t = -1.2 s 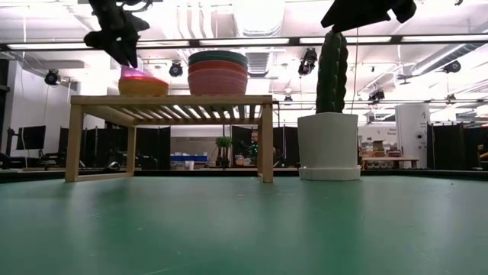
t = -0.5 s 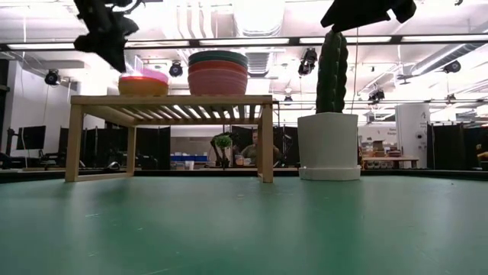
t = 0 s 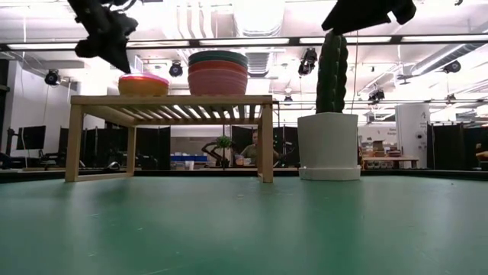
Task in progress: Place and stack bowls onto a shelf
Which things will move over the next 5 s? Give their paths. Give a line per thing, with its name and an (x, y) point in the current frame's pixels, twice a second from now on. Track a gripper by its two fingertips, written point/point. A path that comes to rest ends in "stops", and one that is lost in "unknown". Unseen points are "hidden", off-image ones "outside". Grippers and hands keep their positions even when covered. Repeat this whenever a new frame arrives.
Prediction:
robot's left gripper: (128, 73)/(128, 73) (153, 17)/(153, 17) (122, 16)/(122, 16) (108, 34)/(108, 34) (109, 58)/(109, 58) (105, 57)/(105, 57) (110, 61)/(110, 61) stops
robot's right gripper: (327, 27)/(335, 30) (315, 24)/(314, 33) (327, 11)/(319, 23) (364, 19)/(355, 30) (388, 28)/(378, 38) (407, 20)/(394, 30) (427, 43)/(407, 52) (426, 65)/(406, 71) stops

